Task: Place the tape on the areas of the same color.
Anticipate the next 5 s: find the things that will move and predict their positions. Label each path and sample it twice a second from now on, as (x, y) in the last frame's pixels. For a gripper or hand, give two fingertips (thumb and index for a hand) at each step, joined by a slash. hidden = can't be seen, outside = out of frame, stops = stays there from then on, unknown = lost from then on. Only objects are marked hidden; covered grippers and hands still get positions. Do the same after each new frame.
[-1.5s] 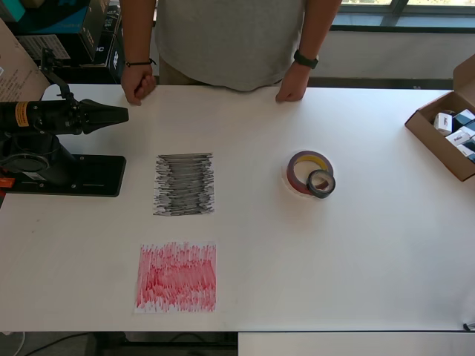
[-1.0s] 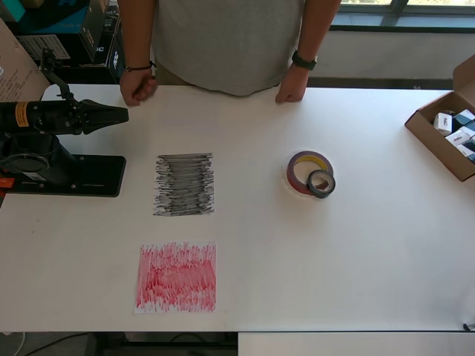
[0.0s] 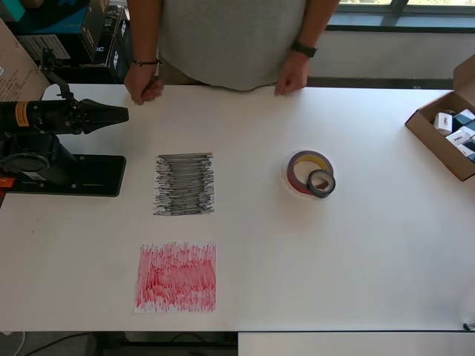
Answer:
hand on the left: (156, 86)/(140, 103) (147, 87)/(127, 98) (138, 88)/(114, 93) (140, 88)/(114, 93) stops
hand on the right: (277, 93)/(285, 93) (293, 90)/(308, 96) (309, 86)/(332, 100) (313, 85)/(345, 92) (314, 86)/(346, 93) (312, 86)/(346, 93) (311, 86)/(345, 93) (310, 86)/(345, 93) (301, 77)/(309, 83) (302, 76)/(305, 81) (300, 77)/(304, 82)
robot's right gripper: (127, 114)/(127, 114) (127, 114)/(127, 114) (127, 114)/(127, 114) (124, 104)/(124, 104) (136, 44)/(136, 44) (223, 4)/(223, 4) (304, 58)/(304, 58) (316, 97)/(316, 97) (293, 152)/(293, 152) (326, 166)/(325, 168) (330, 176)/(324, 186)

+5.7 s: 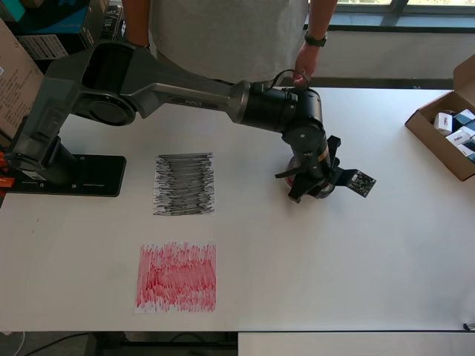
black tape roll: (321, 184) (320, 183) (319, 183) (318, 186) (308, 177) (268, 163) (218, 166) (181, 175) stops
hand on the left: (141, 85)/(114, 94) (141, 85)/(114, 94) (141, 85)/(114, 94) (141, 85)/(114, 94) (141, 85)/(114, 94) (140, 85)/(113, 94) (139, 83)/(113, 91) (139, 80)/(115, 88) (141, 78)/(121, 86) (145, 74)/(129, 84) outside
hand on the right: (295, 79)/(299, 84) (293, 79)/(297, 83) (292, 79)/(296, 84) (291, 80)/(295, 84) (291, 80)/(293, 84) (292, 77)/(293, 82) (291, 76)/(292, 81) (290, 76)/(291, 81) (291, 73)/(291, 78) (292, 72)/(293, 76) outside
robot's right gripper: (324, 180)/(318, 190) (322, 182)/(316, 192) (320, 184)/(315, 193) (318, 196)/(317, 198) (307, 182)/(306, 185) (273, 161)/(274, 164) (211, 173)/(213, 176) (184, 178)/(185, 180) (181, 177)/(185, 181) (199, 168)/(205, 179) (262, 129)/(267, 143)

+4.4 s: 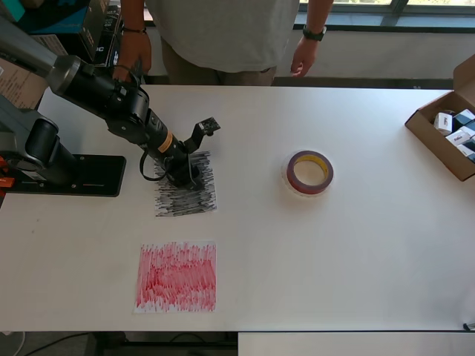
red tape roll: (310, 173) (310, 173) (310, 173) (310, 173) (310, 173) (310, 173) (310, 173) (310, 173) (310, 173) (306, 161) (301, 142)
hand on the left: (145, 74)/(129, 84) outside outside outside outside (223, 58)/(214, 63) (236, 60)/(229, 67) stops
hand on the right: (292, 72)/(293, 76) outside outside outside outside (351, 71)/(351, 77) (357, 76)/(357, 81) (359, 77)/(359, 82) (360, 78)/(360, 83) stops
robot's right gripper: (190, 171)/(197, 182) (252, 137)/(257, 150) (303, 126)/(304, 142) (341, 130)/(338, 146) (325, 151)/(320, 166) (305, 169)/(300, 183) (297, 174)/(293, 184) (306, 173)/(302, 183) (304, 178)/(300, 188) (301, 183)/(299, 187) (303, 177)/(302, 181)

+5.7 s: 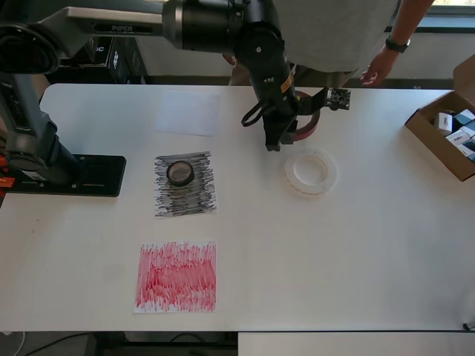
red tape roll: (294, 116) (257, 200) (202, 278) (173, 292) (182, 268) (182, 262) (179, 263) (178, 264) (178, 266) (178, 269) (179, 274)
robot's right gripper: (289, 132)/(289, 137) (259, 221)/(257, 227) (180, 310)/(177, 317) (167, 314)/(164, 320) (179, 287)/(177, 292) (173, 280)/(171, 286) (174, 283)/(172, 289) (172, 285)/(171, 290) (171, 288)/(170, 294) (169, 291)/(167, 297) (171, 293)/(168, 300)

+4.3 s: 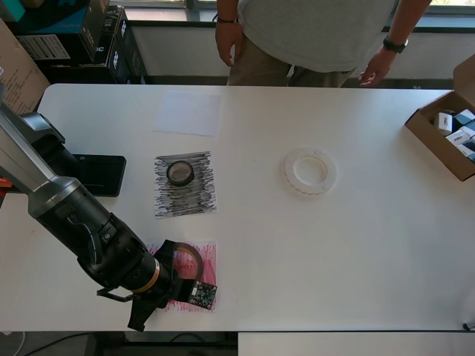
red tape roll: (178, 268) (179, 272) (180, 276) stops
white tape roll: (310, 172) (310, 172) (310, 172) (310, 172) (310, 172) (310, 172) (318, 174) (340, 194) (356, 229) (355, 247) (355, 247)
hand on the left: (237, 59)/(231, 67) (237, 59)/(231, 67) (237, 60)/(232, 67) (237, 60)/(232, 67) outside outside (225, 36)/(219, 44) (228, 39)/(222, 48) (227, 36)/(221, 44) (227, 25)/(222, 33) (227, 28)/(222, 35)
hand on the right: (361, 80)/(361, 85) (361, 80)/(361, 85) (361, 80)/(361, 85) (358, 83)/(360, 89) (352, 90)/(358, 99) (346, 97)/(355, 109) (332, 134)/(334, 151) (340, 147)/(341, 168) (357, 176)/(361, 194) (350, 184)/(355, 206) (350, 184)/(356, 207)
robot's right gripper: (171, 289)/(170, 294) (170, 294)/(169, 299) (172, 289)/(167, 304) (174, 293)/(168, 310) (242, 231)/(235, 250) (337, 145)/(334, 161) (339, 176)/(336, 188) (322, 183)/(320, 194) (333, 202)/(329, 214) (327, 238)/(321, 251) (321, 265)/(314, 278)

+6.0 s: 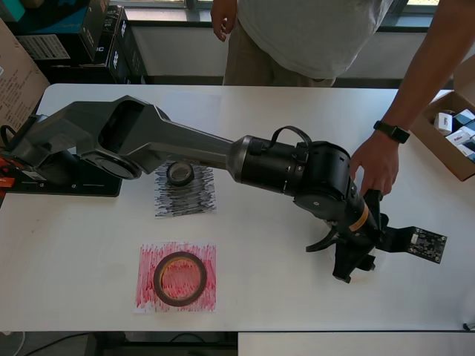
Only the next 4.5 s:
white tape roll: (355, 247) (318, 210) (291, 182) (284, 171) stops
hand on the left: (227, 33)/(223, 41) (228, 31)/(224, 39) (229, 30)/(225, 39) (231, 38)/(227, 45) (233, 51)/(228, 56) stops
hand on the right: (351, 183)/(358, 209) (311, 158)/(318, 181) (293, 109)/(300, 125) (327, 63)/(333, 70) (360, 72)/(366, 77) (350, 76)/(355, 82) (349, 78)/(353, 83) stops
robot's right gripper: (377, 243)/(373, 259) (369, 238)/(366, 253) (357, 225)/(355, 238) (350, 198)/(349, 210) (335, 186)/(335, 199) (297, 162)/(297, 174) (277, 167)/(277, 179) (279, 168)/(279, 179) (278, 177)/(278, 188) (279, 177)/(279, 188)

